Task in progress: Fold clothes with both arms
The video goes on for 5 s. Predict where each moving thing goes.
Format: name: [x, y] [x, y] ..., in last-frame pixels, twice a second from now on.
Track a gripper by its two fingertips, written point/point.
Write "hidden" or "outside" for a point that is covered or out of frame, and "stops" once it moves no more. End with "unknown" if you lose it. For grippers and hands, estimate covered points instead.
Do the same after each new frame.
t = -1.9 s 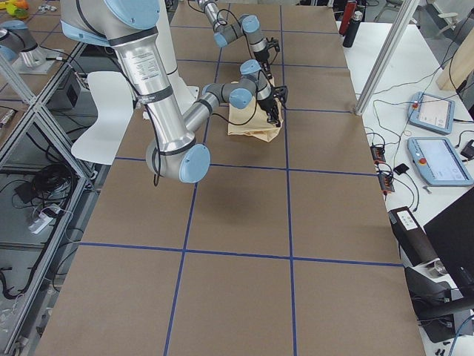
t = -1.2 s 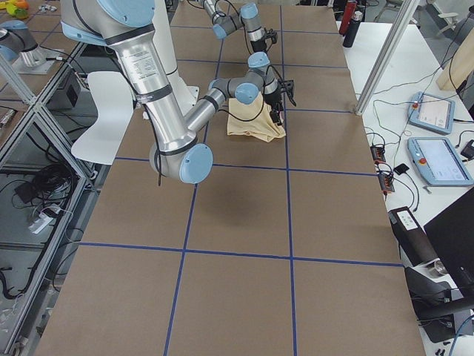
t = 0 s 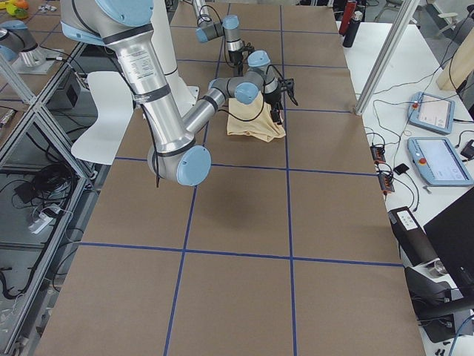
pale yellow shirt: [255, 114] [255, 114] [257, 109] [260, 102] [264, 96] [278, 91] [287, 87] stops
robot's left gripper: [235, 82]/[232, 88] [231, 86]/[230, 90] [234, 86]/[234, 86] [251, 77]/[251, 77] [276, 67]/[276, 67] [309, 70]/[308, 70] [314, 65]/[313, 69] [309, 58]/[305, 66] stops
robot's right gripper: [281, 111]/[280, 124] [281, 110]/[280, 124] [281, 110]/[280, 124] [280, 111]/[280, 124] [280, 110]/[279, 124] [280, 110]/[279, 124] [279, 107]/[278, 121] [283, 93]/[280, 106] [280, 85]/[277, 96] [275, 86]/[272, 96] [272, 92]/[272, 100]

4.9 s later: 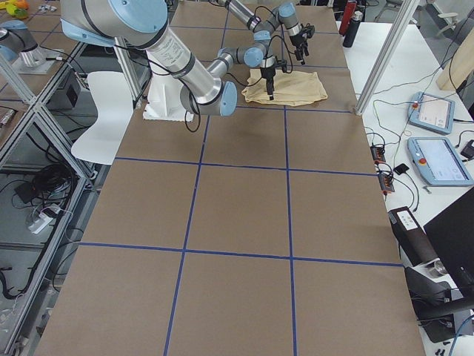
pale yellow shirt: [285, 88] [285, 88] [285, 88] [285, 88] [285, 88] [285, 88] [285, 88] [285, 88] [283, 89] [278, 95] [272, 100]
robot's right gripper: [272, 92]/[272, 100] [270, 95]/[271, 103] [270, 99]/[272, 105] [268, 106]/[272, 111] [271, 96]/[271, 105] [269, 96]/[266, 105] [267, 98]/[264, 103] [265, 99]/[263, 104] [265, 101]/[264, 102] [264, 101]/[264, 102] [256, 113]/[256, 113]

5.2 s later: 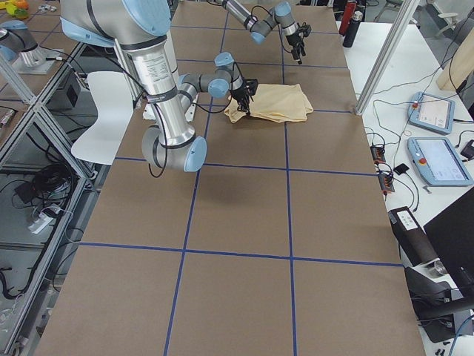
pale yellow shirt: [270, 102] [263, 105] stops
robot's left gripper: [304, 56]/[301, 64] [303, 56]/[300, 64] [293, 61]/[290, 66] [258, 72]/[256, 75] [230, 79]/[230, 82] [228, 84]/[227, 87] [228, 86]/[228, 89] stops
robot's right gripper: [250, 114]/[249, 114] [238, 113]/[238, 114] [243, 109]/[241, 117] [243, 106]/[240, 119] [243, 105]/[240, 118] [243, 105]/[240, 118] [243, 105]/[240, 118] [243, 106]/[240, 119] [242, 106]/[239, 119] [241, 109]/[239, 122] [242, 114]/[239, 125]

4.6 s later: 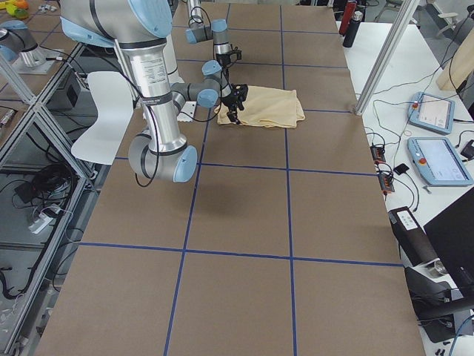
pale yellow shirt: [261, 107] [261, 107] [261, 107] [261, 107] [261, 106] [261, 105] [259, 104] [252, 102] [249, 102] [252, 105] [257, 106]
robot's left gripper: [228, 88]/[228, 88] [228, 88]/[228, 88] [228, 88]/[228, 88] [228, 88]/[228, 88] [228, 88]/[228, 88] [227, 88]/[227, 88] [227, 83]/[227, 83] [221, 76]/[221, 76] [217, 70]/[217, 71] [230, 71]/[230, 71] [251, 67]/[251, 67]
robot's right gripper: [242, 111]/[239, 123] [242, 114]/[239, 125] [241, 116]/[239, 125] [241, 116]/[239, 124] [241, 118]/[240, 121] [241, 119]/[241, 120] [241, 115]/[241, 115] [230, 104]/[230, 105] [227, 101]/[227, 102] [242, 105]/[242, 106] [253, 104]/[253, 105]

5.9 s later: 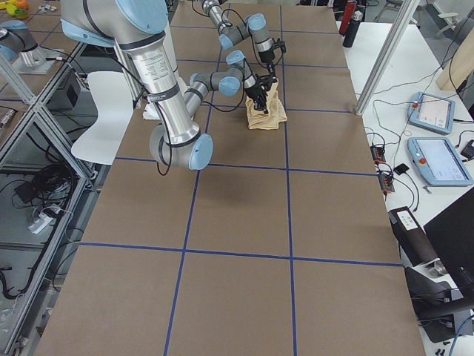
pale yellow shirt: [265, 107] [265, 107] [265, 107] [265, 107] [265, 107] [266, 107] [274, 110] stops
robot's left gripper: [276, 83]/[276, 83] [280, 73]/[279, 77] [283, 59]/[279, 66] stops
robot's right gripper: [268, 113]/[268, 114] [272, 98]/[271, 108] [259, 91]/[258, 102] [257, 96]/[260, 103] [259, 99]/[262, 103] [270, 103]/[270, 103] [293, 107]/[294, 107] [295, 95]/[298, 101] [277, 90]/[281, 98] [264, 94]/[267, 101] [258, 101]/[260, 107]

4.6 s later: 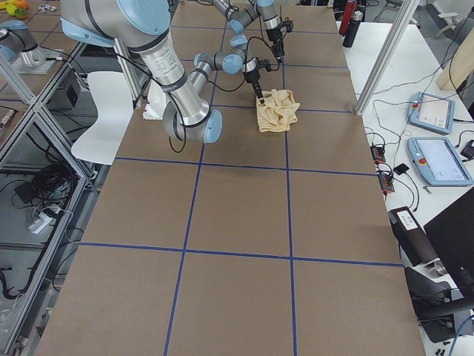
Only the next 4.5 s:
robot's left gripper: [283, 56]/[280, 63] [283, 56]/[280, 63] [283, 56]/[280, 63] [282, 55]/[279, 61] [282, 54]/[279, 61] [281, 53]/[277, 60] [278, 51]/[275, 58] [276, 30]/[270, 38] outside/[274, 8] outside
robot's right gripper: [261, 97]/[263, 103] [257, 102]/[259, 107] [259, 103]/[259, 104] [271, 105]/[271, 105] [298, 112]/[298, 112] [309, 112]/[309, 114] [310, 100]/[311, 109] [305, 110]/[307, 123] [292, 154]/[296, 172] [262, 214]/[268, 238]

